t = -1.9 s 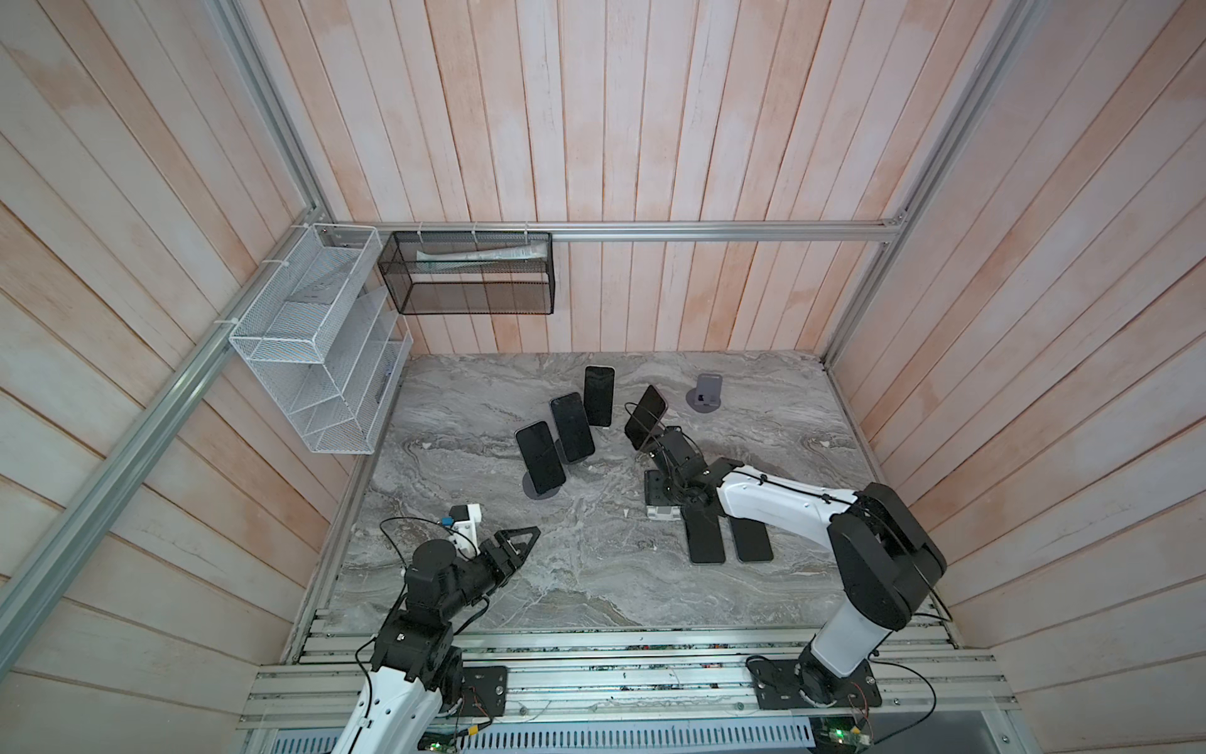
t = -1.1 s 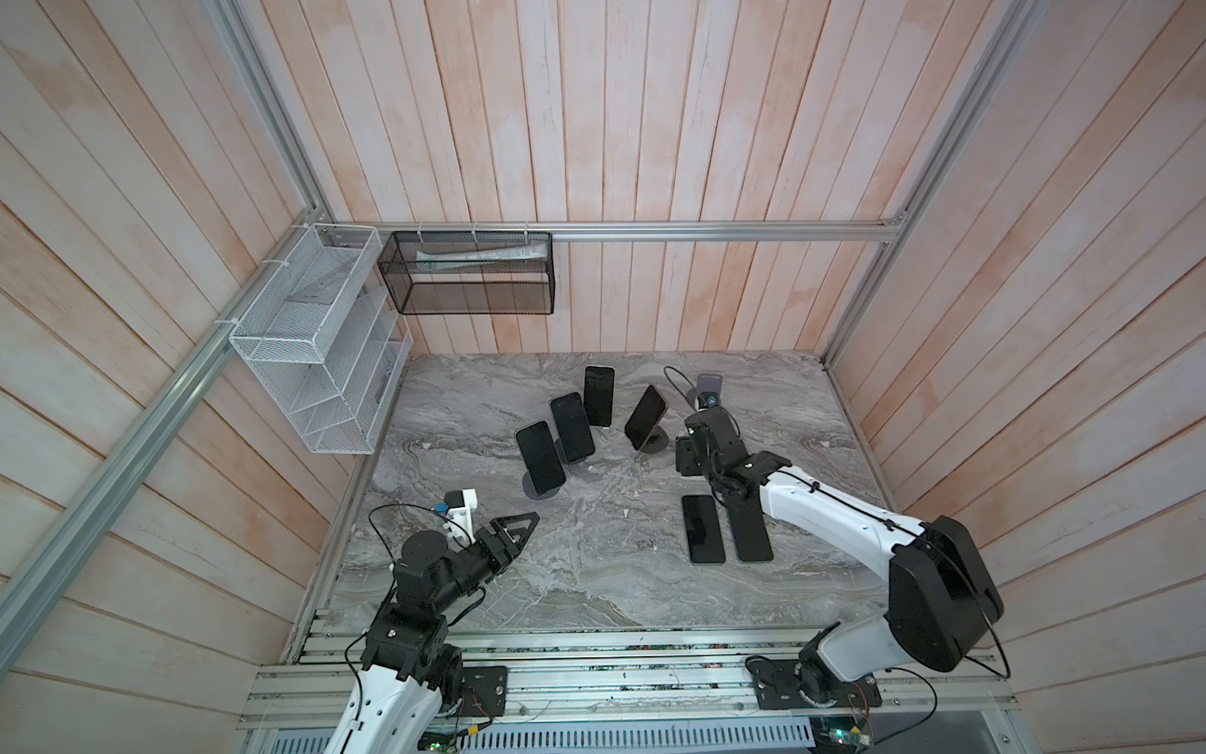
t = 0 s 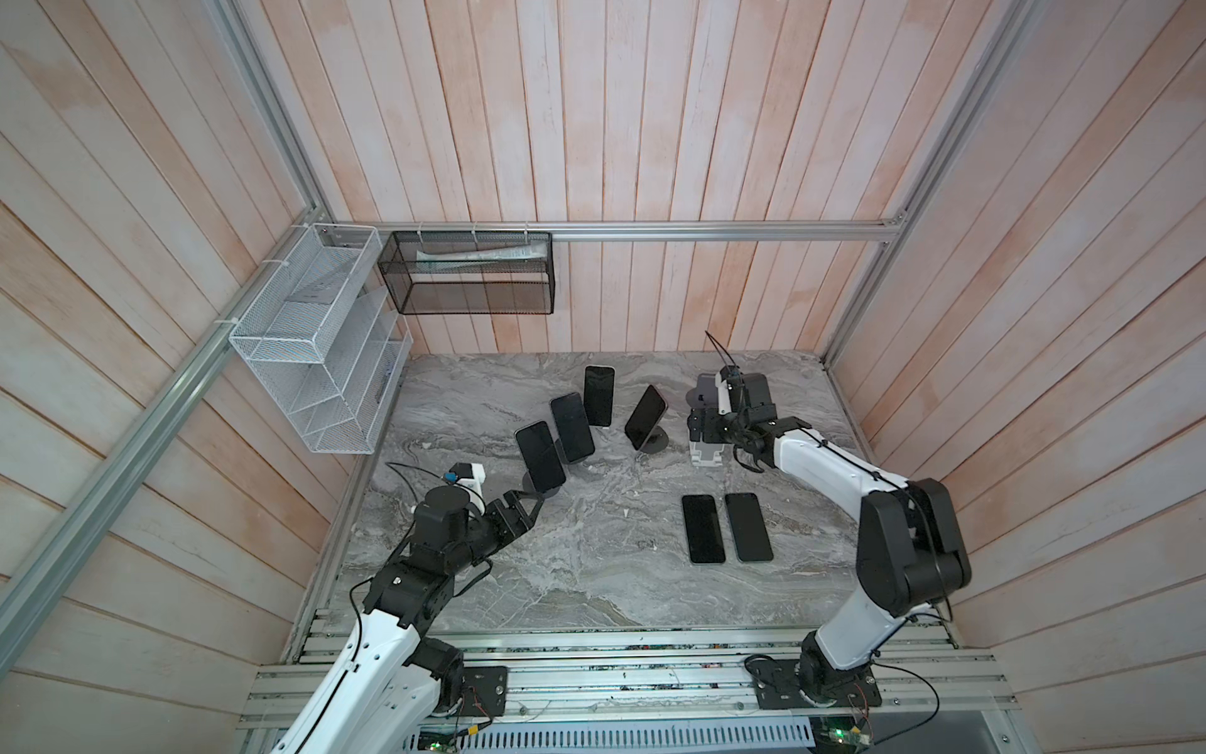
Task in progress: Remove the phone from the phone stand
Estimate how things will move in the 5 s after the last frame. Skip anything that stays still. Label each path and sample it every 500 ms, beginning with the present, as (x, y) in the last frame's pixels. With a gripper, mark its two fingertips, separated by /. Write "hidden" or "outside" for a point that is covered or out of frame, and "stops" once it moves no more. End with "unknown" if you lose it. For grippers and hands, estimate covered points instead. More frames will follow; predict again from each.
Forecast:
left gripper: (543, 496)/(537, 509) (558, 477)/(565, 498) (567, 477)/(575, 499) (553, 486)/(560, 511) (534, 498)/(538, 525) (519, 507)/(523, 535) (516, 510)/(519, 538) (517, 511)/(520, 539) (519, 510)/(523, 539) (529, 492)/(538, 518) (554, 434)/(578, 443)
right gripper: (692, 432)/(718, 434) (690, 434)/(695, 462) (666, 449)/(681, 481) (630, 461)/(645, 486) (591, 471)/(603, 489) (565, 477)/(576, 490) (560, 478)/(569, 490) (557, 481)/(566, 493) (556, 487)/(566, 499) (564, 497)/(577, 514) (600, 497)/(621, 525)

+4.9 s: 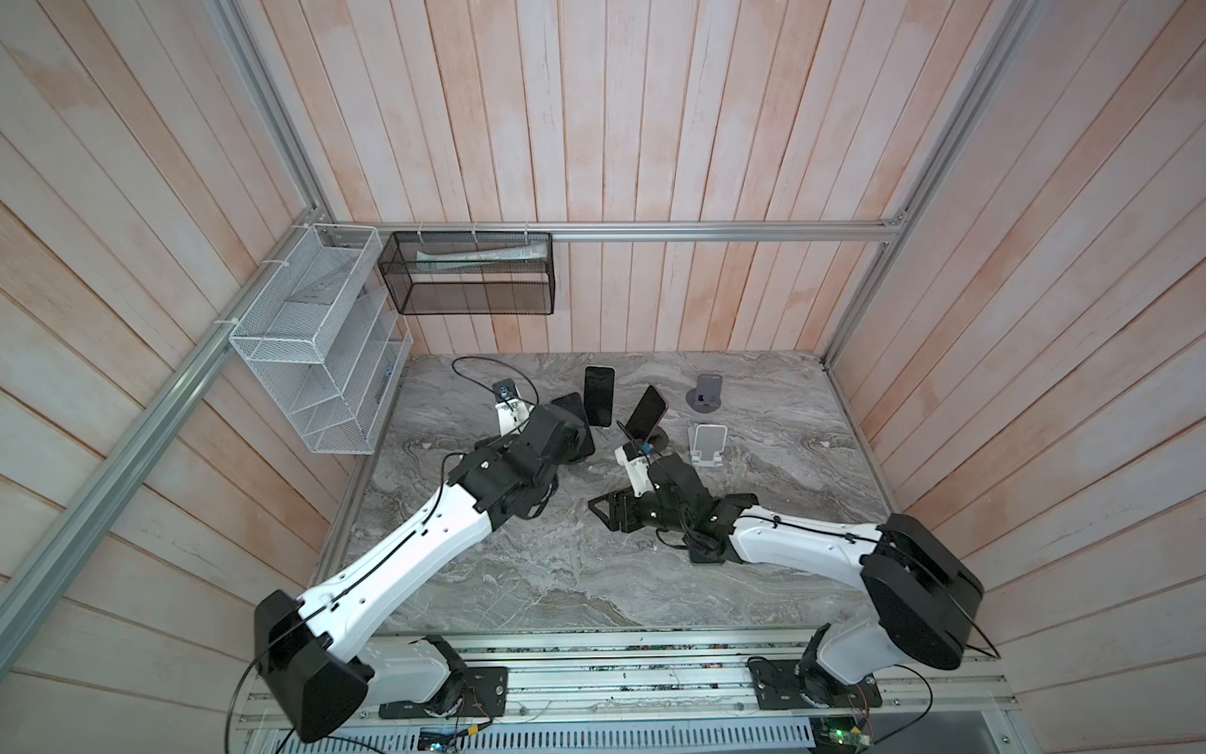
black phone: hidden (535, 458) (535, 458) (535, 458) (535, 458) (535, 457) (534, 453) (541, 454) (579, 475) (621, 518) (643, 539)
left gripper: (558, 434)/(580, 443) (538, 436)/(570, 442) (527, 442)/(563, 446) (524, 448)/(559, 450) (521, 451)/(556, 451) (519, 451)/(555, 450) (517, 447)/(553, 447) (524, 448)/(560, 450) (563, 468)/(599, 472) (606, 508)/(642, 513) (626, 526)/(661, 530)
right gripper: (588, 501)/(610, 528) (650, 481)/(662, 514) (678, 469)/(687, 506) (682, 467)/(692, 504) (684, 467)/(693, 505) (685, 467)/(694, 505) (687, 467)/(697, 505) (689, 466)/(699, 504) (694, 464)/(702, 502) (706, 462)/(709, 498) (716, 460)/(714, 498)

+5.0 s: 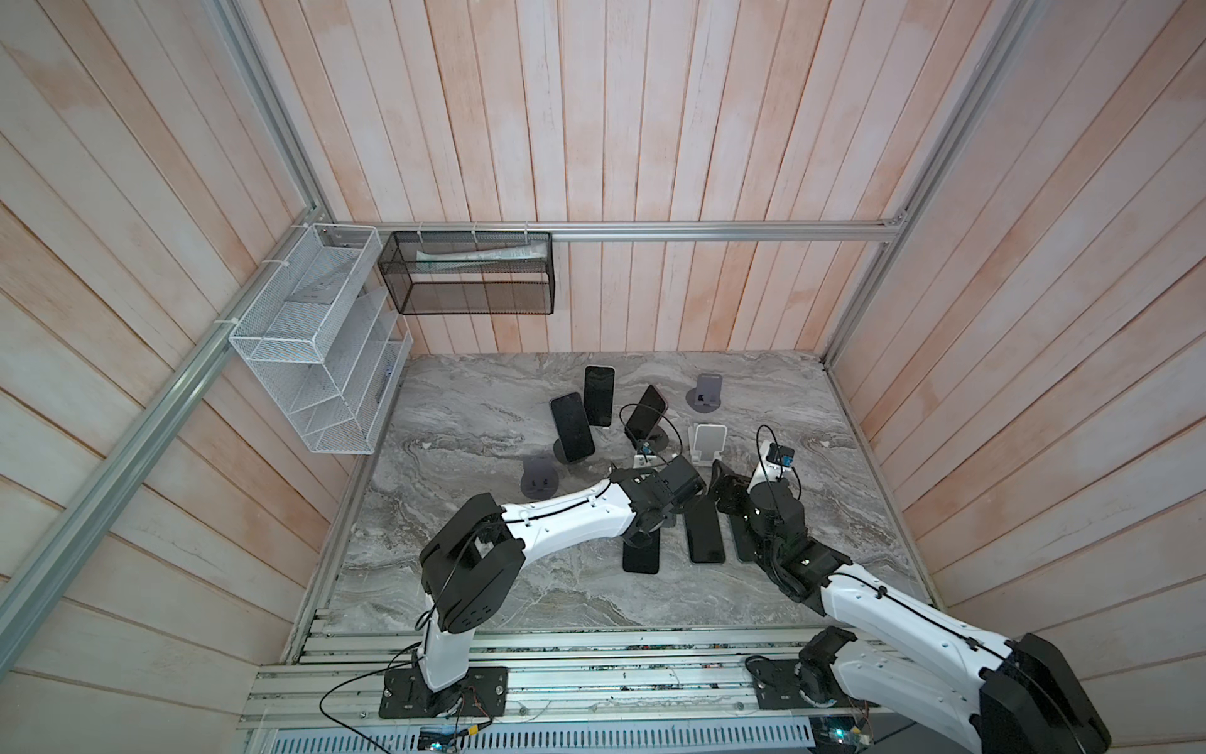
left gripper: (626, 526)/(661, 530) (639, 532)/(675, 533) (644, 532)/(680, 532) (643, 532)/(680, 532) (641, 530)/(678, 530) (633, 533)/(676, 532) (630, 527)/(673, 526) (616, 517)/(658, 519) (557, 494)/(596, 501) (532, 475)/(566, 485) (531, 465)/(557, 473)

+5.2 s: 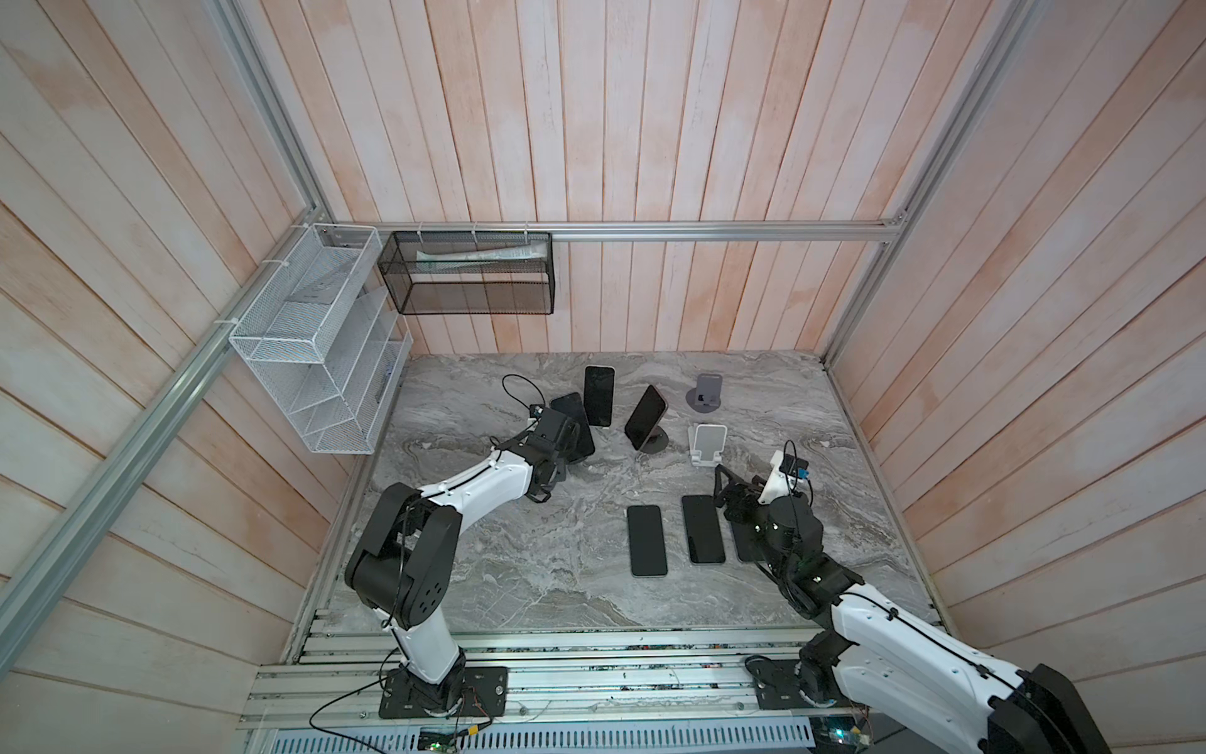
left gripper: (531, 462)/(552, 469) (511, 448)/(536, 454) (497, 434)/(529, 439) (542, 427)/(577, 435) (594, 451)/(629, 459) (577, 465)/(611, 475) (565, 456)/(594, 465) (565, 454)/(586, 461) (563, 452)/(579, 460) stops

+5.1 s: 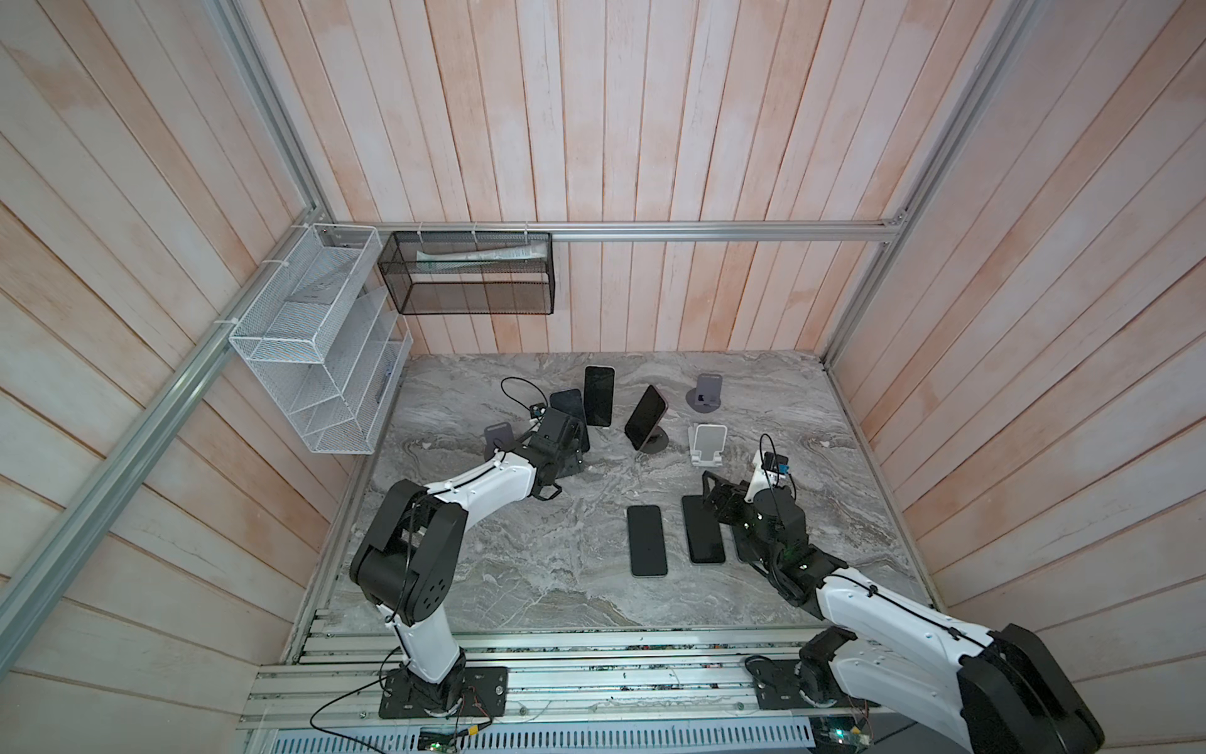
left gripper: (556, 449)/(571, 456) (556, 451)/(573, 456) (546, 447)/(567, 454) (546, 449)/(574, 456) (560, 424)/(592, 432) (565, 402)/(605, 407) (556, 404)/(598, 409) (553, 409)/(594, 413) stops

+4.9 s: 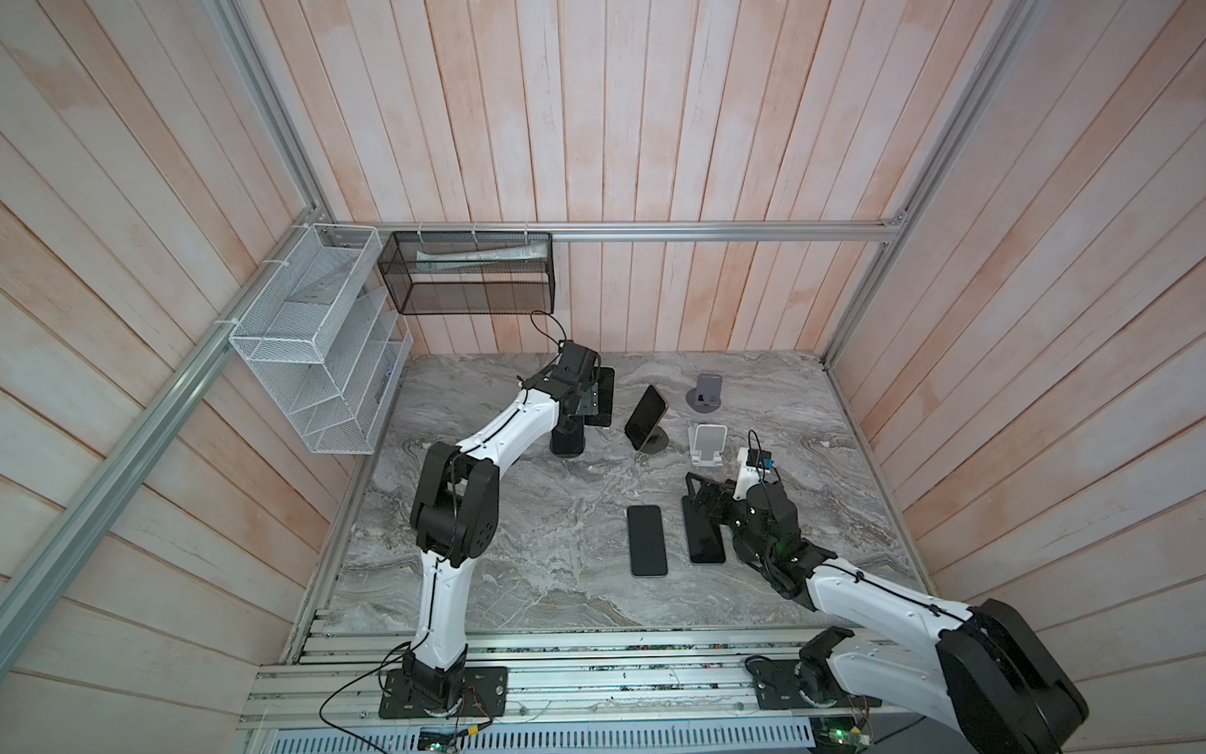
black phone: (569, 422) (570, 424) (570, 425) (572, 427) (579, 461) (587, 506) (594, 536) (597, 545) stops
left gripper: (552, 415)/(588, 417) (553, 416)/(589, 418) (554, 418)/(589, 419) (555, 418)/(591, 420) (562, 451)/(598, 454) (570, 494)/(606, 496) (576, 522)/(613, 524) (578, 531)/(616, 532) stops

